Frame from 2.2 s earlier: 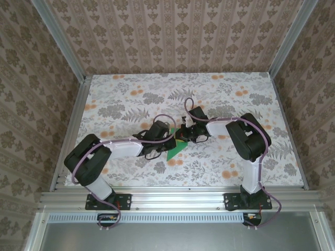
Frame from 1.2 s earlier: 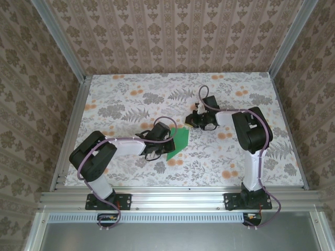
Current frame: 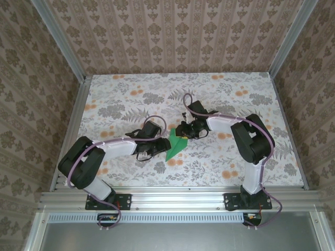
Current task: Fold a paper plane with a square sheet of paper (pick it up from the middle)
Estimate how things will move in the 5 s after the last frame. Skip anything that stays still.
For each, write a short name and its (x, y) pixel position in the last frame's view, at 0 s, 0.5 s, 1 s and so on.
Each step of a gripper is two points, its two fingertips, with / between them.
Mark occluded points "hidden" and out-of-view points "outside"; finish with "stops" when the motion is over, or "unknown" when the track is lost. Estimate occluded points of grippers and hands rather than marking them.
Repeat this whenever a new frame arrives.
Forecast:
green folded paper: (176, 141) (176, 141) (176, 142) (191, 126) (202, 114) (181, 122) (177, 135) (180, 139) (180, 139) (177, 140) (174, 141)
robot's left gripper: (161, 150)/(169, 147) (162, 150)/(169, 147) (162, 150)/(169, 147) (137, 135)/(150, 129) (117, 132)/(132, 123) (109, 131)/(124, 120) (110, 132)/(125, 121) (114, 137)/(128, 126) (127, 143)/(142, 134) (130, 145)/(145, 136) (134, 146)/(150, 138)
robot's right gripper: (176, 135)/(180, 137) (178, 134)/(183, 136) (174, 137)/(176, 138) (183, 120)/(184, 120) (192, 113)/(192, 113) (184, 128)/(185, 127) (175, 139)/(179, 135) (164, 136)/(173, 131) (198, 137)/(201, 136) (197, 144)/(201, 143) (181, 153)/(187, 152)

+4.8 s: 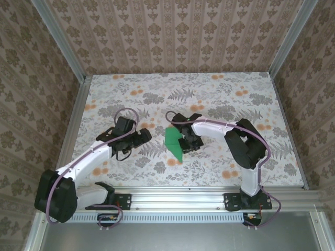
green folded paper: (175, 141) (173, 142) (173, 142) (173, 142) (173, 142) (173, 141) (173, 138) (172, 138) stops
robot's left gripper: (132, 145)/(148, 137) (139, 147)/(154, 139) (149, 150)/(159, 144) (160, 152)/(167, 148) (165, 152)/(170, 149) (170, 149)/(172, 148) (169, 146)/(169, 146) (166, 141)/(166, 141) (166, 142)/(167, 142) (164, 146)/(168, 146) (166, 146)/(168, 146)
robot's right gripper: (187, 152)/(192, 150) (183, 142)/(190, 141) (176, 148)/(183, 148) (178, 146)/(182, 146) (179, 147)/(183, 146) (180, 146)/(183, 146) (180, 134)/(184, 134) (175, 139)/(177, 139) (173, 144)/(175, 144) stops

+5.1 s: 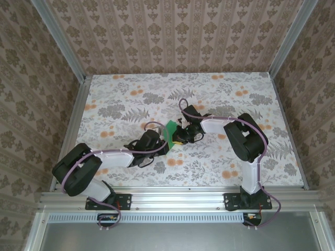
green folded paper: (170, 136) (172, 136) (175, 136) stops
robot's left gripper: (166, 146)/(167, 146) (166, 149)/(166, 149) (167, 149)/(167, 149) (167, 149)/(167, 149) (169, 148)/(169, 148) (168, 147)/(168, 148) (157, 147)/(165, 150) (159, 147)/(165, 148) (161, 150)/(165, 151) (164, 150)/(166, 150) (164, 149)/(167, 150)
robot's right gripper: (173, 142)/(174, 143) (175, 138)/(178, 140) (175, 127)/(182, 133) (167, 129)/(174, 136) (171, 135)/(175, 138) (175, 137)/(176, 138) (175, 136)/(175, 136) (174, 135)/(174, 135) (174, 134)/(174, 134) (173, 133)/(173, 134) (175, 136)/(175, 136)

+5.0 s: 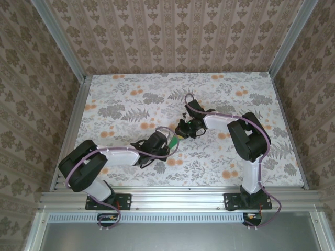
robot's left gripper: (164, 149)/(167, 150) (161, 141)/(169, 143) (165, 142)/(169, 141) (166, 141)/(169, 141) (168, 142)/(170, 141) (170, 141)/(172, 140) (170, 140)/(173, 140) (168, 144)/(175, 144) stops

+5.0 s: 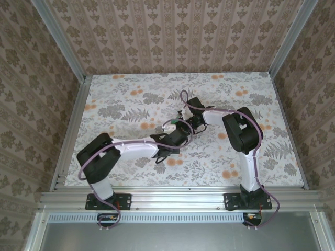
robot's left gripper: (168, 143)/(174, 144) (164, 142)/(167, 141) (169, 143)/(171, 142) (170, 143)/(171, 142) (170, 143)/(172, 142) (169, 143)/(172, 143) (170, 143)/(173, 142) (170, 143)/(176, 143) (170, 145)/(175, 145) (171, 145)/(172, 146) (170, 144)/(171, 144)
robot's right gripper: (172, 133)/(175, 135) (172, 133)/(175, 135) (173, 133)/(175, 135) (173, 133)/(175, 135) (173, 133)/(175, 135) (173, 133)/(175, 135) (173, 133)/(175, 135) (173, 133)/(175, 135) (173, 133)/(175, 135) (173, 133)/(175, 135) (176, 127)/(180, 130)

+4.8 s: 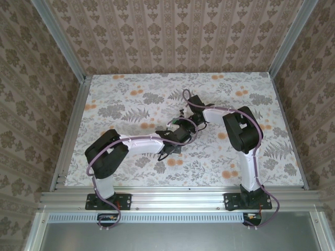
green folded paper: (176, 134) (177, 133) (176, 131) (176, 131) (176, 131) (176, 131) (176, 132) (175, 132) (173, 129) (173, 124) (173, 125)
robot's left gripper: (171, 144)/(171, 145) (170, 144)/(171, 145) (171, 143)/(171, 143) (171, 143)/(171, 143) (170, 143)/(171, 143) (170, 143)/(170, 143) (167, 143)/(171, 144) (157, 141)/(167, 142) (158, 143)/(167, 141) (161, 143)/(166, 142) (160, 142)/(164, 142)
robot's right gripper: (173, 132)/(176, 133) (178, 126)/(183, 130) (174, 128)/(179, 132) (173, 125)/(178, 129) (174, 129)/(177, 131) (173, 129)/(176, 130) (173, 129)/(174, 129) (172, 130)/(172, 130) (168, 126)/(169, 127) (171, 123)/(172, 123) (173, 126)/(174, 126)

